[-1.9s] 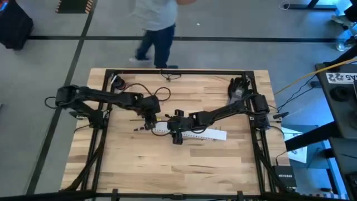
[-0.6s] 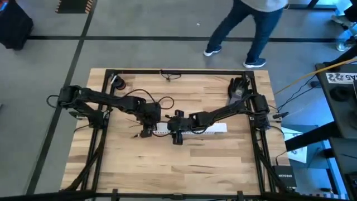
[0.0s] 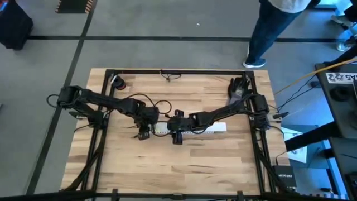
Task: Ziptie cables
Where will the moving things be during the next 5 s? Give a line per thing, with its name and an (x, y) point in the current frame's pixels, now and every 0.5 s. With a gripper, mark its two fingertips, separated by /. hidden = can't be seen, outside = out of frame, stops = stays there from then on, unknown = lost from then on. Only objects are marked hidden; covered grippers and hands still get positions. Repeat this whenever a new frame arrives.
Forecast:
white slotted cable duct: (189, 128) (189, 128) (189, 126) (189, 126) (186, 119) (185, 118) (184, 117) stops
bundle of thin wires: (180, 129) (180, 129) (180, 128) (180, 128) (180, 123) (180, 122) (179, 121) (178, 121) stops
black zip tie: (137, 126) (138, 126) (138, 127) (139, 127) (143, 136) (144, 139) (144, 143) (141, 146) (136, 143) stops
left gripper: (146, 127)/(146, 125) (146, 127)/(146, 124) (145, 127)/(145, 125) (146, 127)/(146, 125) (148, 133)/(149, 131) (151, 137)/(151, 134) (152, 139)/(153, 137) (149, 140)/(150, 138) (146, 139)/(146, 137) stops

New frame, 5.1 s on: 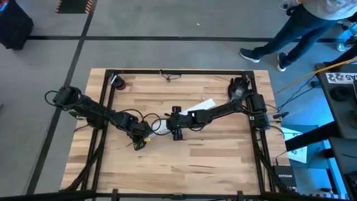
white slotted cable duct: (182, 118) (182, 118) (182, 118) (181, 118) (181, 118) (182, 118) (183, 119) (183, 119) (184, 121) (184, 123) (184, 125)
right gripper: (173, 128)/(172, 117) (173, 128)/(172, 117) (173, 128)/(172, 117) (173, 128)/(172, 117) (173, 128)/(172, 117) (173, 128)/(172, 117) (170, 126)/(168, 115) (166, 124)/(164, 114) (162, 123)/(162, 113) (160, 124)/(159, 114) (159, 127)/(158, 117)

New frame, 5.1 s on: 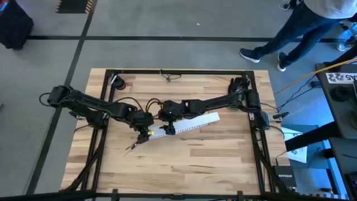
right gripper: (159, 128)/(158, 117) (159, 127)/(158, 117) (159, 126)/(158, 117) (159, 126)/(158, 117) (159, 126)/(158, 117) (159, 126)/(158, 118) (159, 127)/(158, 118) (161, 129)/(159, 119) (163, 131)/(162, 122) (166, 131)/(164, 122) (169, 134)/(167, 124)

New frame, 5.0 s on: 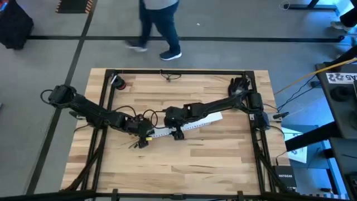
white slotted cable duct: (187, 124) (186, 125) (182, 128) (181, 129) (182, 129) (182, 130) stops
bundle of thin wires: (179, 127) (178, 128) (176, 129) (176, 130) stops
right gripper: (169, 134)/(167, 124) (168, 133)/(165, 124) (164, 135)/(162, 126) (162, 136)/(161, 127) (163, 137)/(162, 128) (163, 137)/(162, 128) (162, 139)/(161, 130) (160, 140)/(159, 131) stops

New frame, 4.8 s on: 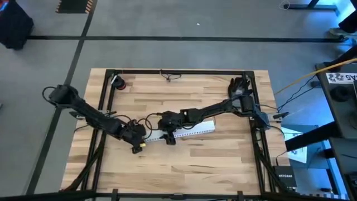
left gripper: (142, 142)/(142, 138) (143, 142)/(143, 139) (142, 141)/(142, 138) (142, 141)/(142, 138) (141, 140)/(141, 137) (142, 132)/(141, 128) (139, 119)/(138, 116) (131, 114)/(131, 111) (131, 113)/(131, 111) (131, 119)/(132, 117) (136, 122)/(137, 119)
right gripper: (159, 138)/(158, 129) (159, 138)/(158, 129) (159, 138)/(158, 129) (160, 137)/(159, 128) (164, 131)/(163, 123) (185, 116)/(184, 109) (208, 112)/(208, 108) (223, 112)/(223, 109) (227, 113)/(227, 110) (223, 112)/(223, 109) (221, 113)/(221, 110)

